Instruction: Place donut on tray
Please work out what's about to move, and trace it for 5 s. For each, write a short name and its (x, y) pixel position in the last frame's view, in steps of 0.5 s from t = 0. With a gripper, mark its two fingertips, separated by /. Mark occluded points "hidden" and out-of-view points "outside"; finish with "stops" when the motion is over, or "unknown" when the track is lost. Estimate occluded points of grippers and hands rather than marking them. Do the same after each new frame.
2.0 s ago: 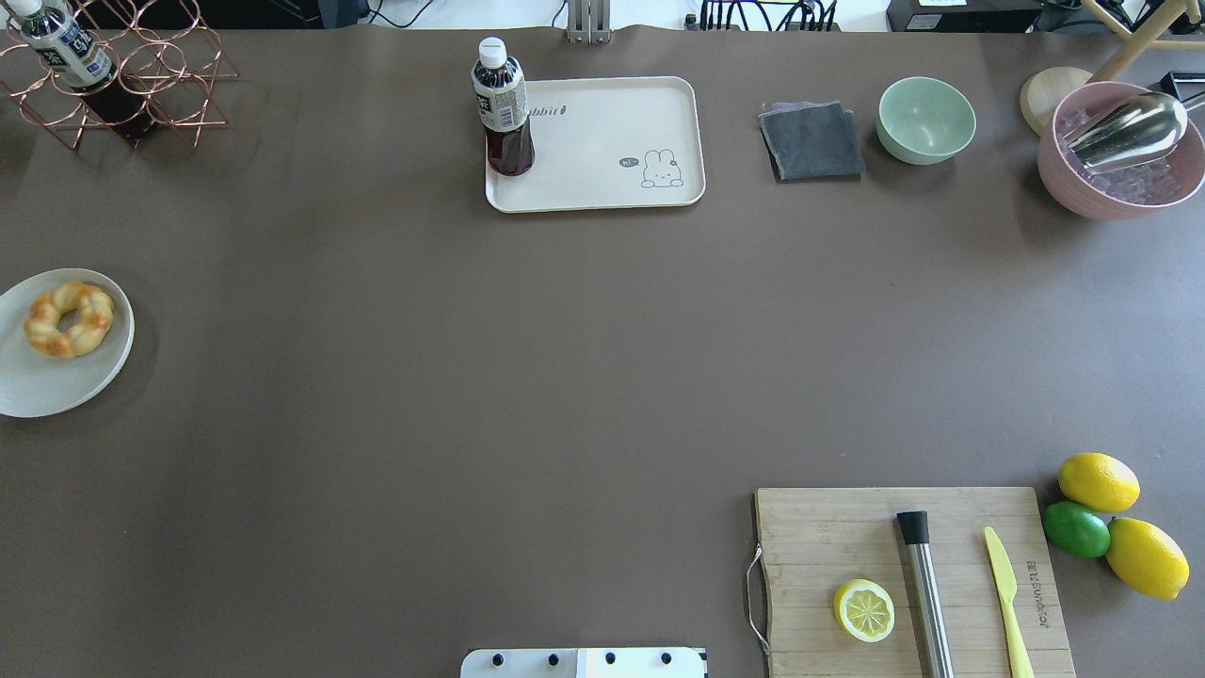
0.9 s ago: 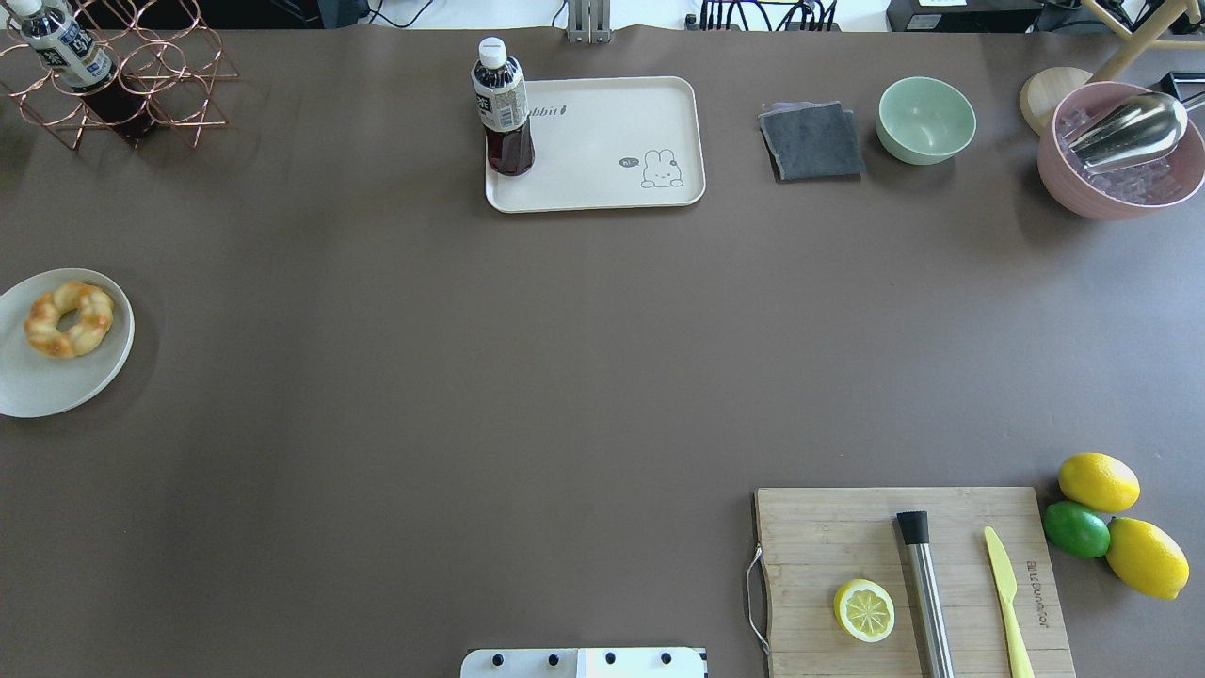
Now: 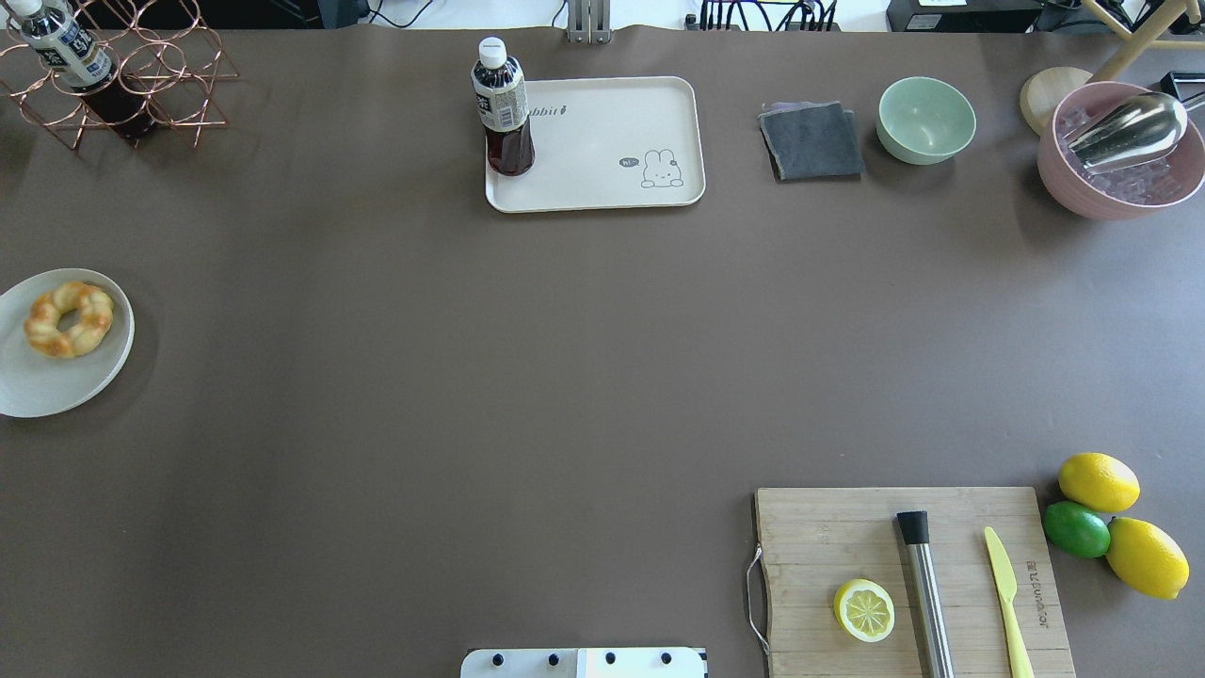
golden twisted donut: (70, 320) (70, 320) (70, 320) (70, 320) (70, 320) (70, 320) (70, 320) (70, 320) (70, 320) (77, 321) (97, 323)
robot's left gripper: outside outside outside outside outside outside outside/(2, 334) outside/(12, 337) outside/(7, 342) outside (0, 338)/(3, 338)
robot's right gripper: outside outside outside outside outside (1152, 222)/outside (1103, 203)/(1162, 198) (1073, 194)/(1130, 194) (1038, 194)/(1095, 195) (1016, 194)/(1073, 195) (1009, 192)/(1066, 192)

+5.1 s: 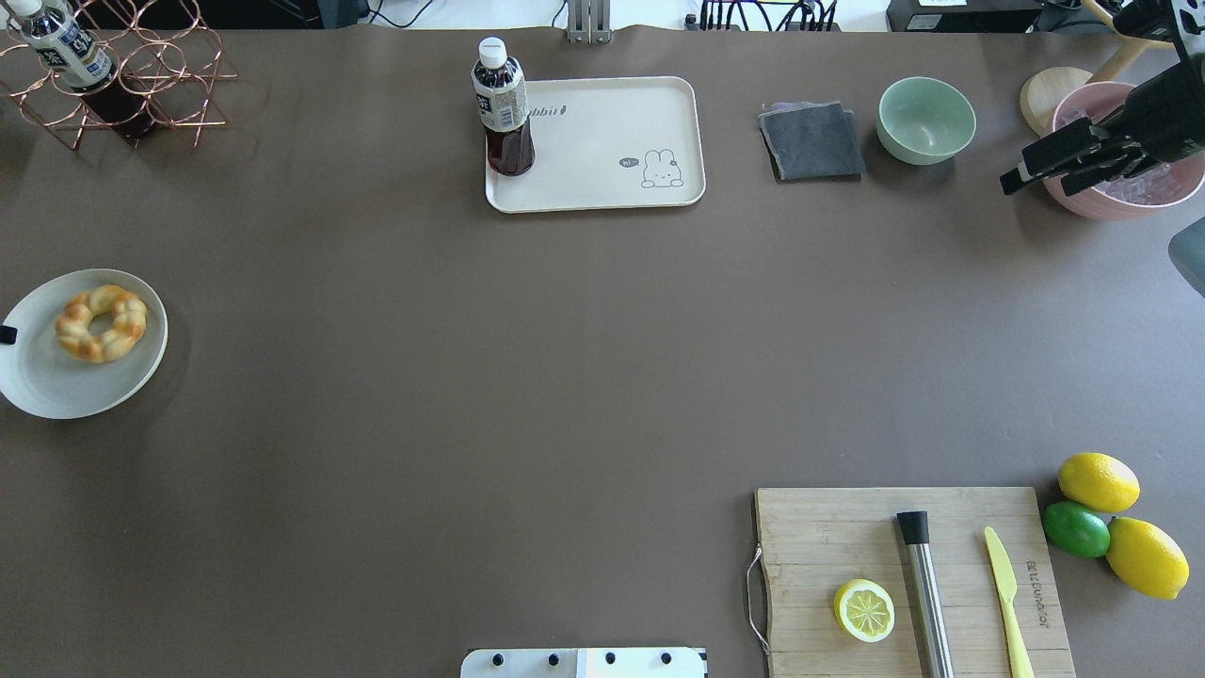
white round plate: (81, 343) (102, 281) (189, 225) (334, 204) (480, 230) (579, 260) (627, 275) (643, 284) stops
golden twisted donut: (102, 324) (123, 261) (205, 204) (341, 182) (478, 207) (569, 236) (615, 250) (633, 258) stops
robot's left gripper: (9, 337)/(12, 337) (22, 285)/(25, 285) (107, 235)/(110, 234) (251, 228)/(254, 227) (402, 264)/(405, 263) (489, 296)/(491, 294) (540, 312)/(543, 310) (553, 325)/(556, 323) stops
robot's right gripper: (1005, 188)/(1062, 188) (986, 171)/(1043, 172) (922, 176)/(983, 180) (834, 194)/(898, 205) (781, 220)/(844, 231) (747, 247)/(812, 258) (722, 259)/(788, 272) (711, 255)/(776, 273) (715, 264)/(755, 277) (723, 268)/(754, 278) (736, 268)/(740, 270)

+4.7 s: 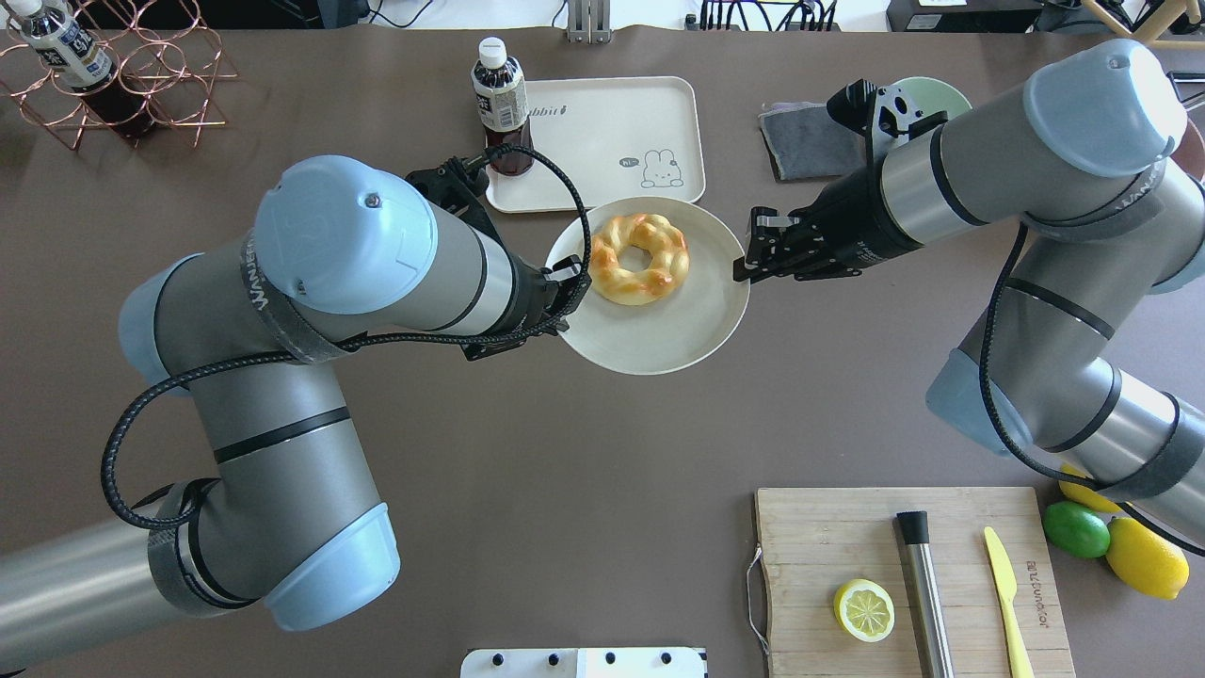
white round plate: (648, 284) (641, 276) (636, 271) (644, 271) (657, 266) (684, 232) (681, 191) (655, 152) (629, 113) (618, 109) (616, 120)
golden twisted donut: (638, 258) (630, 250) (627, 243) (636, 244) (652, 242) (682, 210) (683, 172) (662, 135) (640, 99) (629, 95) (626, 106)
robot's left gripper: (557, 325)/(560, 323) (558, 325)/(560, 323) (532, 337)/(581, 307) (518, 342)/(593, 295) (514, 332)/(588, 284) (459, 291)/(534, 246) (254, 236)/(341, 210) outside/(68, 196) outside outside outside
robot's right gripper: (731, 271)/(745, 276) (734, 266)/(738, 268) (724, 269)/(727, 270) (729, 275)/(732, 276) (738, 272)/(741, 273) (777, 241)/(780, 242) (770, 198)/(773, 199) (738, 168)/(741, 169) (692, 135)/(694, 137) (684, 139)/(686, 140) (672, 155)/(674, 156)

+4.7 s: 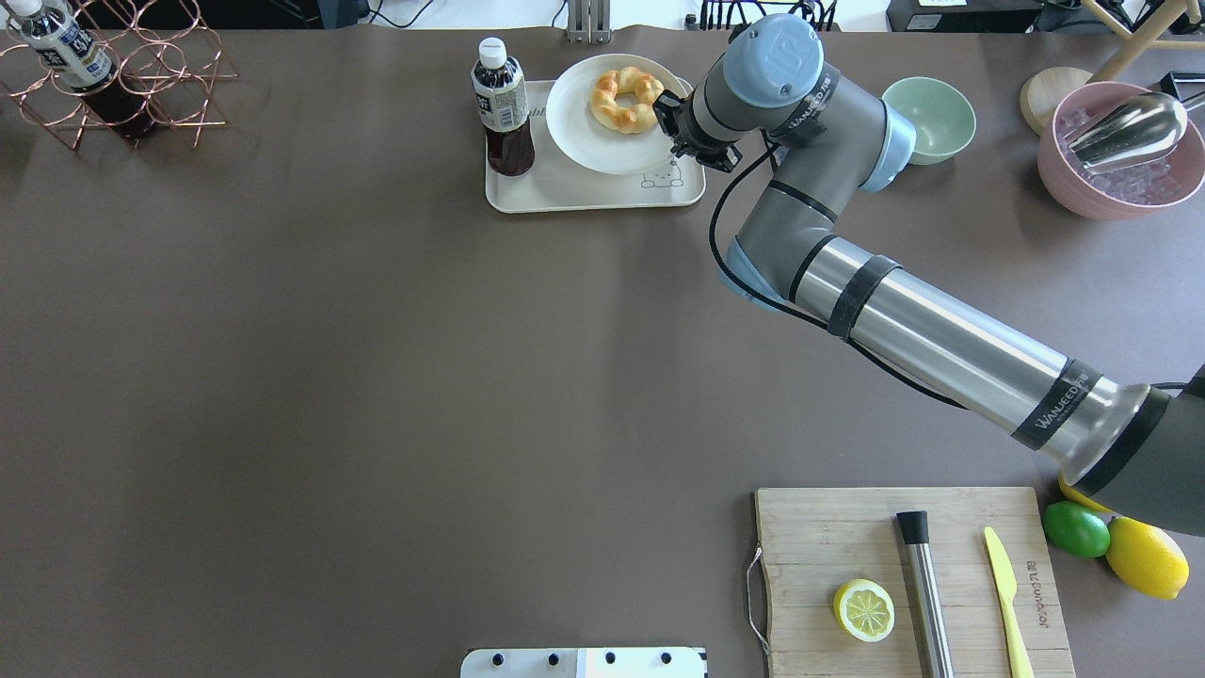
robot's right gripper: (678, 147)/(680, 149) (670, 156)/(674, 159) (671, 116)/(704, 141) (789, 88)/(846, 128) (1010, 138)/(1095, 155) outside outside outside outside outside outside

